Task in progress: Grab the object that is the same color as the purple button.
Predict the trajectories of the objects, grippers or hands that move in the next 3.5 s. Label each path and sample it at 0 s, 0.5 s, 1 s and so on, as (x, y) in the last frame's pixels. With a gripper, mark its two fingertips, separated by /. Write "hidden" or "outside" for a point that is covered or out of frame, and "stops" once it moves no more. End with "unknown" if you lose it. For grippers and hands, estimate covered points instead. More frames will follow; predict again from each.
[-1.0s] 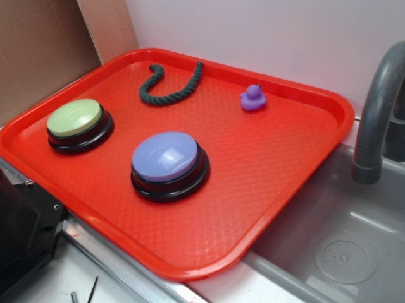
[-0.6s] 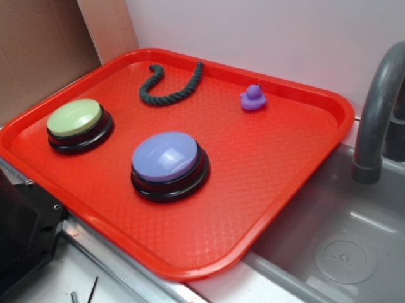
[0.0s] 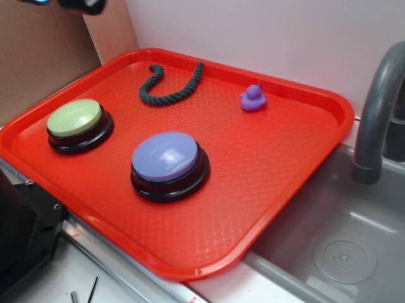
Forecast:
purple rubber duck: (253, 98) (253, 98) (253, 98) (253, 98) (247, 91) (230, 73) (214, 54) (201, 40)
robot's right gripper: (54, 4)/(97, 10) (156, 37)/(202, 45) (206, 69)/(251, 79) (227, 85)/(271, 97) (237, 94)/(279, 106) (245, 94)/(274, 102) (231, 89)/(258, 99) (181, 33)/(212, 39)

